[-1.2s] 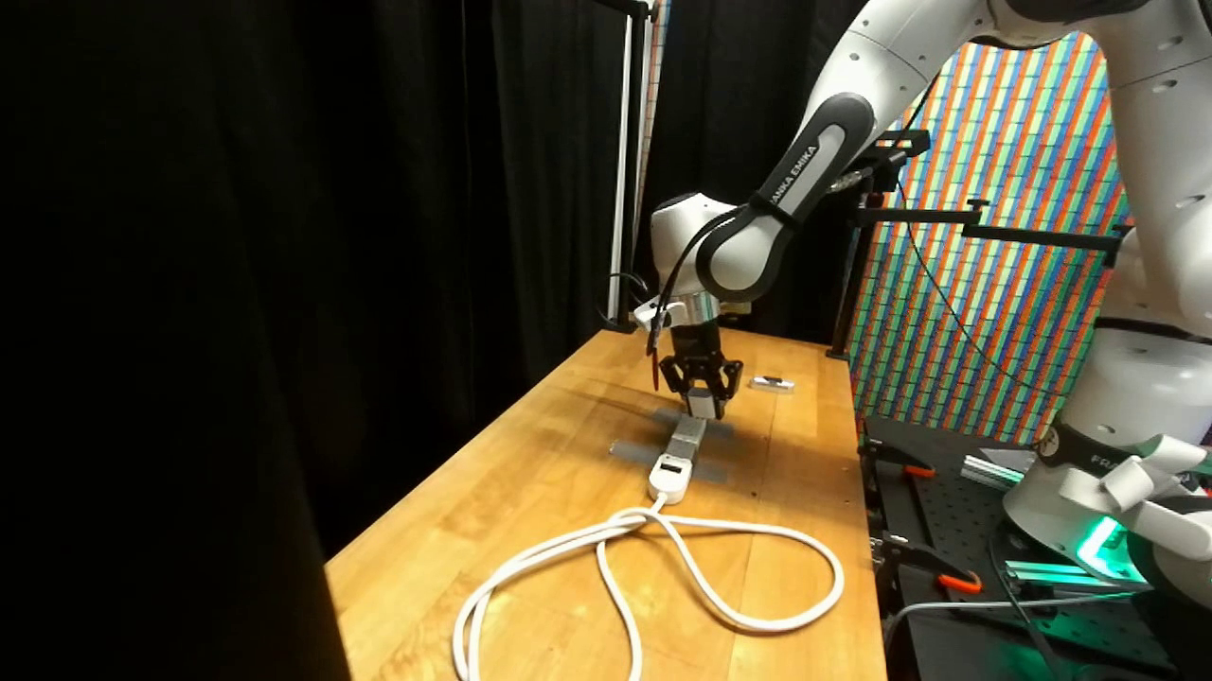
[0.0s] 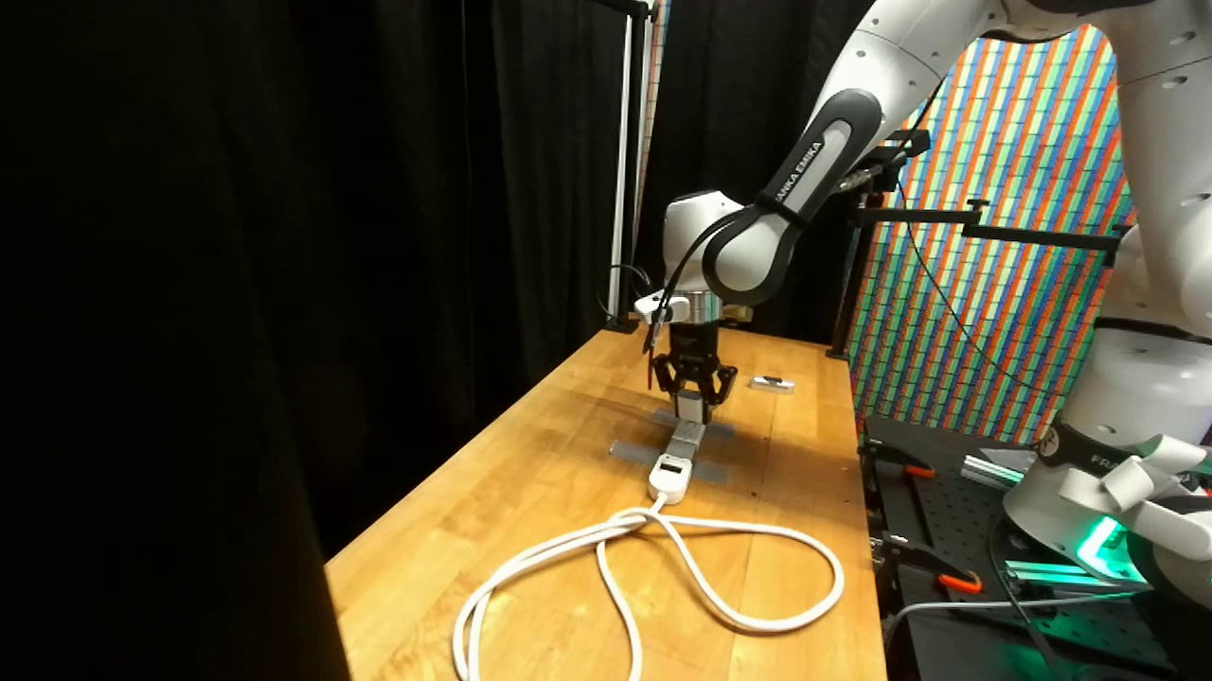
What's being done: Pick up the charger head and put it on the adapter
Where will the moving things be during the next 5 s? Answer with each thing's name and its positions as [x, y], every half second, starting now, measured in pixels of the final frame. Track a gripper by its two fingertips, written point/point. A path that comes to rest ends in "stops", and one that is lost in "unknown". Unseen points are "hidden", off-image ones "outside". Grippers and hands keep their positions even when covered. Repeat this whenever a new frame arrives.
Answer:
gripper: [681, 416]/[705, 422] [683, 420]/[708, 425] [681, 417]/[705, 423] [679, 418]/[703, 424] [678, 420]/[704, 424] [678, 422]/[704, 423] [672, 419]/[715, 421] [664, 396]/[712, 402] [668, 371]/[690, 377] [690, 382]/[693, 383] [693, 392]/[698, 393]

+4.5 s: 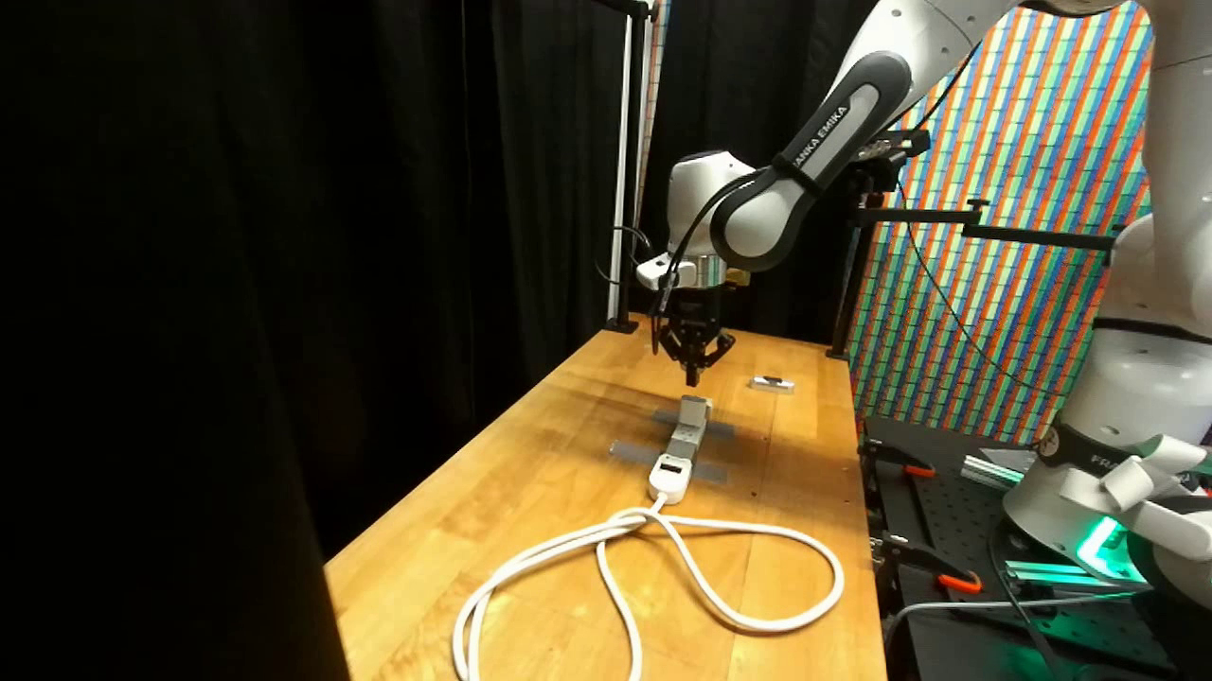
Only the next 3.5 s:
gripper: [690, 383]/[694, 384] [693, 393]/[698, 394] [694, 400]/[698, 401] [693, 401]/[698, 402] [693, 403]/[698, 404] [692, 404]/[697, 405] [692, 404]/[697, 405] [689, 405]/[708, 406]

